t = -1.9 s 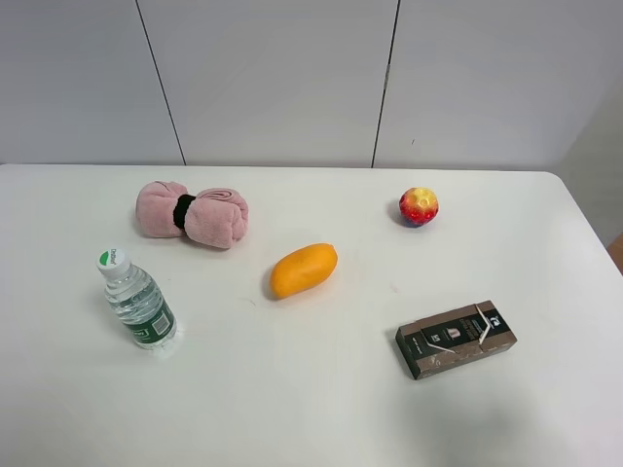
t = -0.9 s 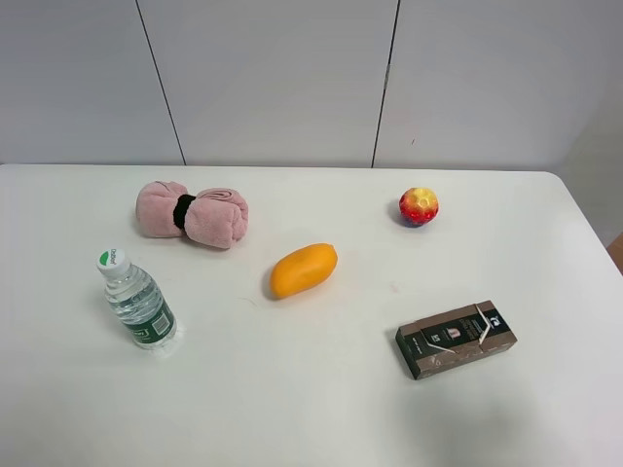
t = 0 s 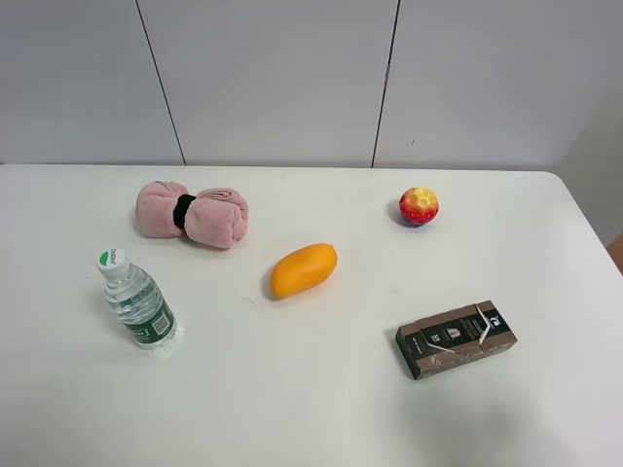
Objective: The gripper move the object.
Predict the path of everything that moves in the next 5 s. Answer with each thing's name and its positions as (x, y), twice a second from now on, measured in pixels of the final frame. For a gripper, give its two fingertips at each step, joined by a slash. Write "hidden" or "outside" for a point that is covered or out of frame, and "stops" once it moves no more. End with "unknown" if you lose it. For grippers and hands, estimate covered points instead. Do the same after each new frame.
orange mango: (304, 270) (304, 270) (304, 270) (304, 270) (304, 270) (304, 270) (304, 270) (307, 249) (249, 167) (85, 145) (83, 210)
black robot gripper: outside (132, 124)/(128, 116) (276, 202)/(259, 191) (304, 241)/(277, 220) (324, 276)/(290, 246) (324, 290)/(289, 255) (324, 299)/(289, 261) (320, 271)/(295, 245) (275, 189)/(238, 166) (124, 161)/(72, 145) (105, 227)/(69, 213)

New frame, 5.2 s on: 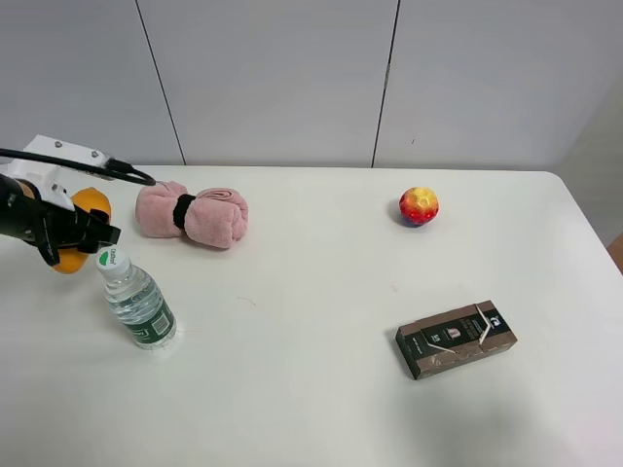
orange mango: (82, 231) (90, 252) (95, 266) (90, 261) (91, 269) stops
black robot gripper: (98, 248)/(68, 234) (109, 267)/(75, 255) (116, 278)/(78, 268) (115, 272)/(71, 263) (121, 272)/(64, 264) (117, 244)/(61, 240) outside outside outside outside outside

